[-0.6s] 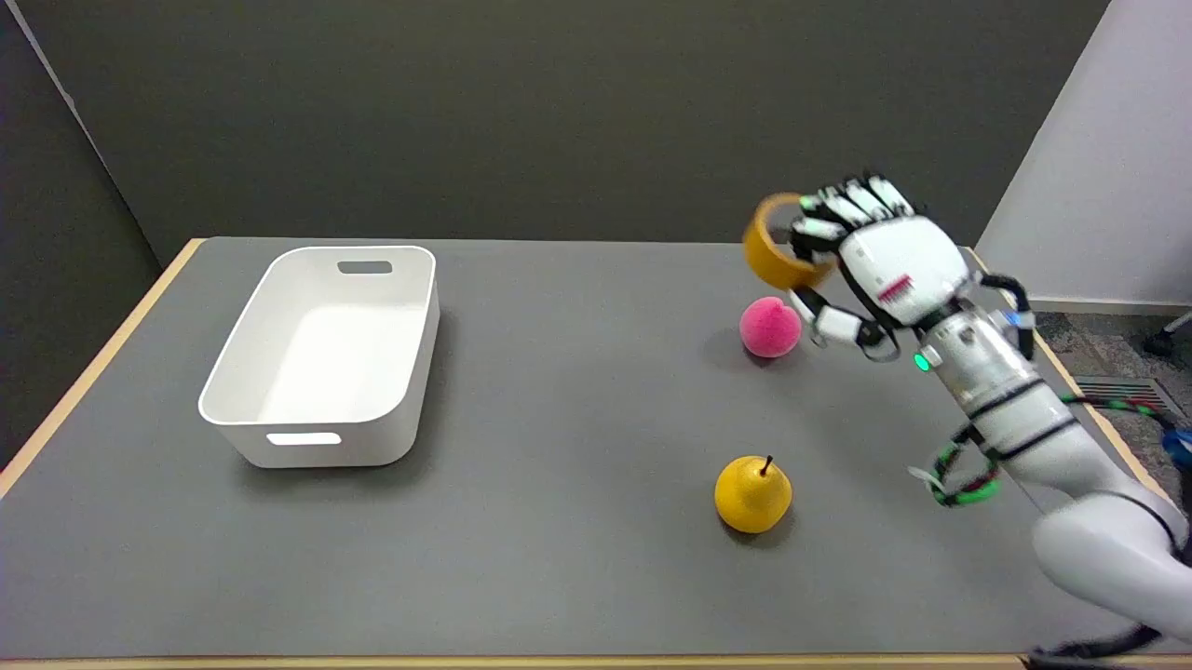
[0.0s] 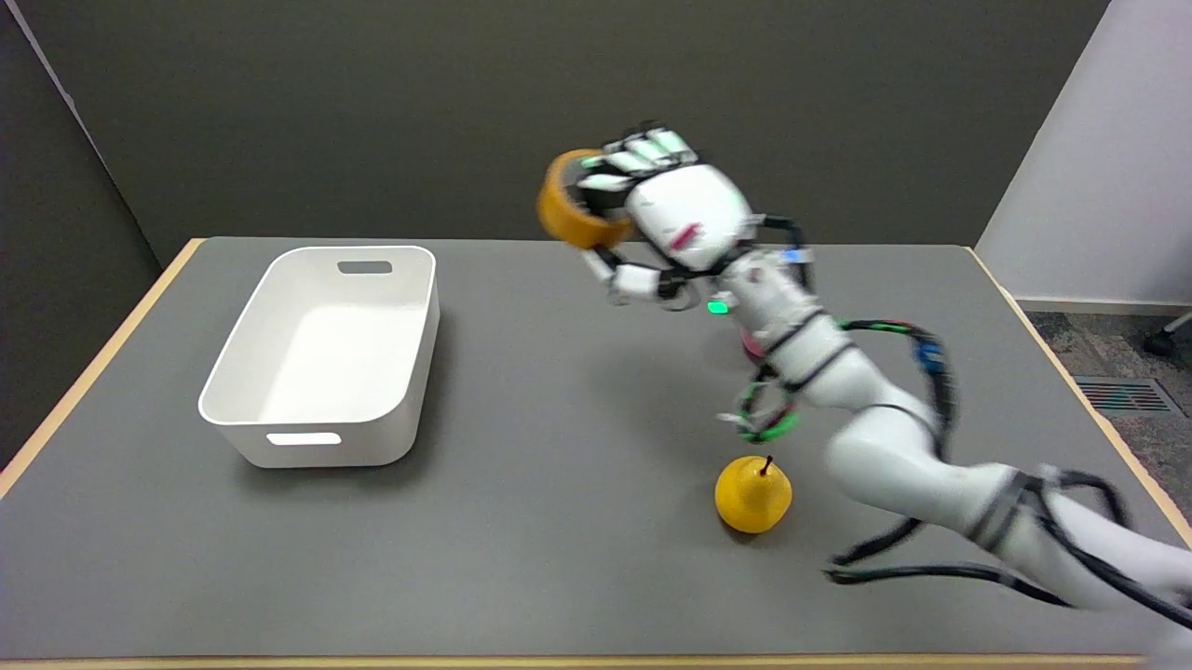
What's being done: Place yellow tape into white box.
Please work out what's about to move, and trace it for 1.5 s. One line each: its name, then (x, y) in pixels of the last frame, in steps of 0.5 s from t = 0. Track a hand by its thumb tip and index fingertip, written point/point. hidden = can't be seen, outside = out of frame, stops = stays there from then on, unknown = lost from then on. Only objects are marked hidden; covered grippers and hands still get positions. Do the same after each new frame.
yellow tape roll: (585, 199) (377, 267) (271, 323) (316, 351)
five-fingered robot hand: (590, 251)/(574, 192) (393, 316)/(358, 261) (288, 370)/(255, 319) (273, 396)/(246, 320)

